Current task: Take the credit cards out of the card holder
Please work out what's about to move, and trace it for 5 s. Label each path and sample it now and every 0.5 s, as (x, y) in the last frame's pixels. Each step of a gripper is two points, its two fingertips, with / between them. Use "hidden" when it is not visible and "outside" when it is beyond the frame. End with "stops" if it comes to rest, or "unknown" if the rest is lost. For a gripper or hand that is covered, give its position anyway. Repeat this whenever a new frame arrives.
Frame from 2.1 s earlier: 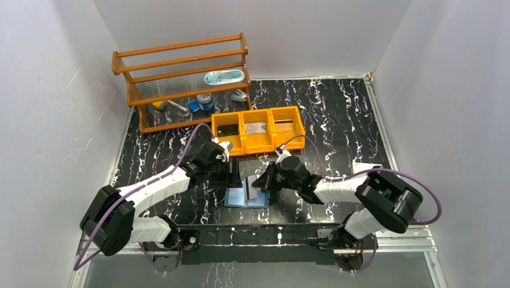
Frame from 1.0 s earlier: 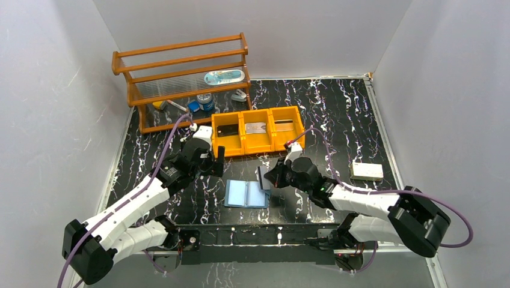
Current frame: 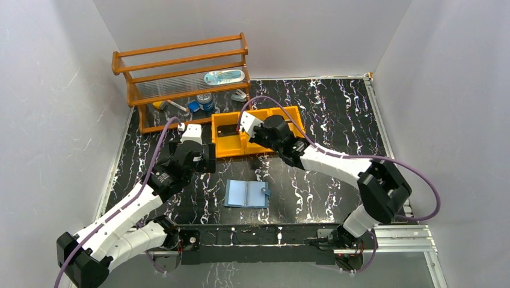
left gripper: (212, 146)/(210, 169) (208, 145)/(207, 169) (204, 145)/(205, 169) stops
right gripper: (249, 137)/(251, 141) (247, 132)/(249, 136) (247, 130)/(248, 134) (248, 128)/(249, 132) (248, 128)/(249, 131) (248, 128)/(249, 132) (248, 129)/(249, 133) (248, 129)/(249, 133) (248, 128)/(249, 132) stops

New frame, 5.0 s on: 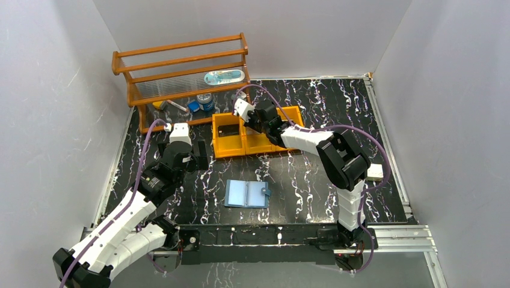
right gripper: (247, 124)/(249, 128) (249, 128)/(250, 132) (249, 126)/(251, 130) (254, 120)/(256, 125) (261, 126)/(264, 130) (252, 122)/(256, 127) (245, 116)/(250, 122) (247, 122)/(252, 129) (249, 129)/(255, 135) stops

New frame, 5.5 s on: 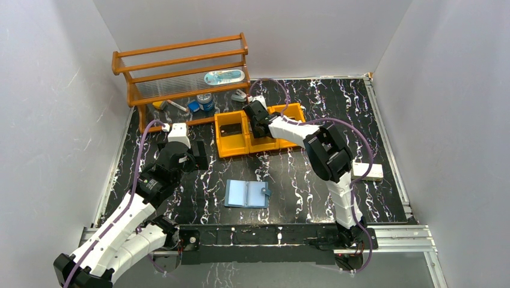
right gripper: (253, 130)/(258, 137) (253, 129)/(258, 136) (252, 124)/(258, 129) (253, 125)/(259, 130) (252, 125)/(258, 130) (252, 125)/(259, 131) (252, 127)/(255, 137) (237, 119)/(243, 129) (245, 121)/(250, 131) (251, 130)/(252, 146) (242, 145)/(241, 166)

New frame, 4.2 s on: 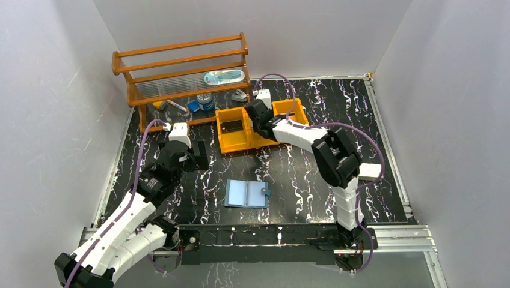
blue card holder: (246, 194) (246, 194) (248, 194) (250, 195) stops
left gripper: (201, 142)/(206, 167) (199, 142)/(204, 166) (192, 141)/(199, 165) (185, 140)/(194, 163) (186, 140)/(196, 163) (202, 144)/(211, 166) (228, 158)/(237, 178) (237, 173)/(244, 189) (240, 182)/(245, 194) (244, 180)/(250, 189) (242, 183)/(247, 194)
right gripper: (251, 122)/(256, 131) (250, 136)/(250, 159) (235, 152)/(233, 171) (219, 168)/(216, 183) (221, 173)/(218, 187) (239, 175)/(238, 189) (256, 182)/(257, 193) (256, 186)/(259, 195) (254, 188)/(258, 195) stops

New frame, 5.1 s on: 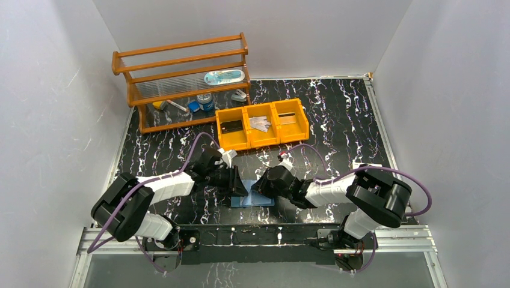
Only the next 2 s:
left gripper: (241, 184)/(247, 195) (240, 181)/(243, 193) (234, 165)/(236, 184) (213, 134)/(217, 161) (178, 123)/(192, 149)
right gripper: (251, 188)/(257, 194) (256, 187)/(262, 194) (267, 176)/(274, 183) (297, 129)/(288, 153) (309, 136)/(302, 158)

